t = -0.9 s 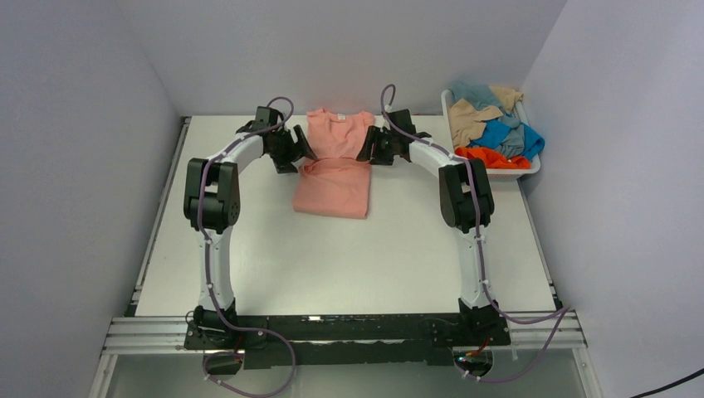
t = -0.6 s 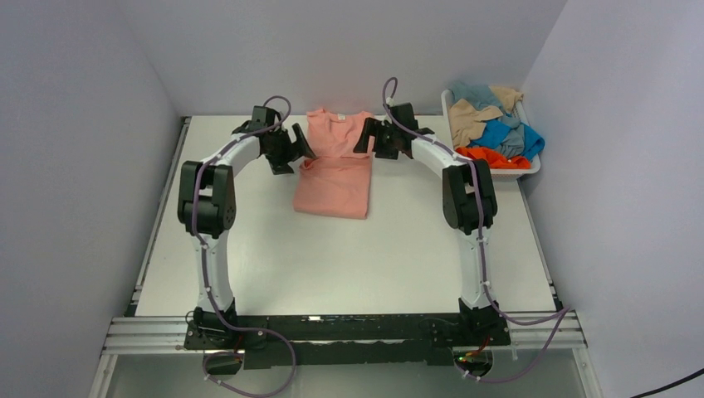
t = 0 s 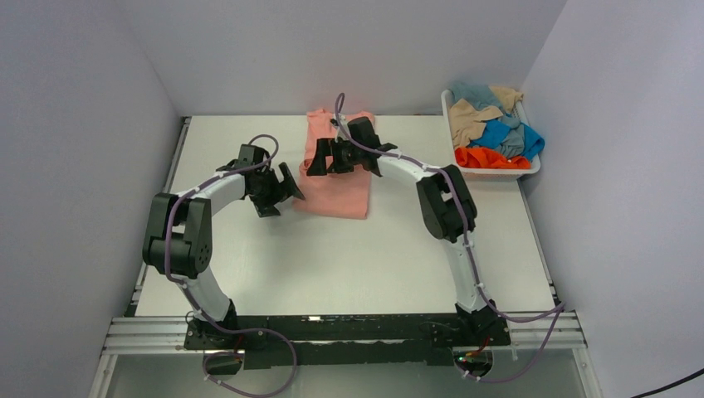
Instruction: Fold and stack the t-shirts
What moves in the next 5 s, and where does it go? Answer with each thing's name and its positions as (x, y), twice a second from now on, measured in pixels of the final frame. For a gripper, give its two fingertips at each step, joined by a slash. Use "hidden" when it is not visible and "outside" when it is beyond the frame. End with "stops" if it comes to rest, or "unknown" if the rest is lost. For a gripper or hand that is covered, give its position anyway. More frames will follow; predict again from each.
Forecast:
salmon pink t-shirt: (336, 165) (338, 161) (340, 161) (340, 161) (340, 161) (336, 173) (335, 197) (339, 203) (340, 188) stops
robot's left gripper: (281, 213)/(304, 198) (289, 207)/(304, 197) (294, 202)/(308, 193) (305, 200)/(306, 200) (306, 201)/(306, 201) (304, 210)/(304, 210) (294, 253)/(294, 253) (298, 215)/(298, 215) (305, 154)/(305, 154) (311, 158)/(311, 158) (299, 150)/(322, 140)
robot's right gripper: (308, 173)/(327, 171) (312, 155)/(330, 157) (331, 159)/(353, 157) (355, 200)/(376, 201) (363, 210)/(374, 211) (368, 215)/(368, 215) (367, 253)/(367, 253) (376, 222)/(376, 222) (377, 172)/(378, 172) (378, 169)/(379, 169) (377, 156)/(396, 165)

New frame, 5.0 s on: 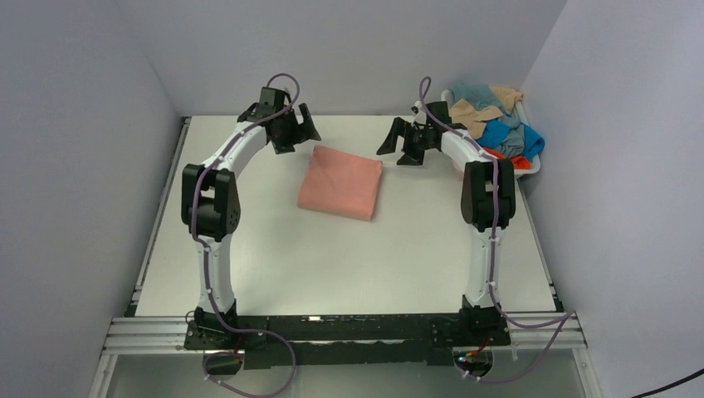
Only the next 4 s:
salmon pink t-shirt: (341, 184) (341, 185) (341, 183) (341, 183) (336, 181) (289, 165) (243, 150) (230, 145) (229, 146)
robot's left gripper: (297, 149)/(321, 139) (322, 152)/(342, 142) (317, 160)/(338, 150) (299, 152)/(324, 145) (311, 186)/(315, 185) (289, 175)/(289, 175) (218, 151)/(218, 151) (198, 143)/(198, 143) (174, 143)/(203, 133)
robot's right gripper: (377, 153)/(396, 163) (355, 153)/(370, 163) (355, 151)/(372, 163) (382, 155)/(407, 165) (400, 163)/(428, 173) (423, 167)/(452, 176) (431, 162)/(462, 171) (437, 161)/(468, 172) (442, 164)/(473, 177)

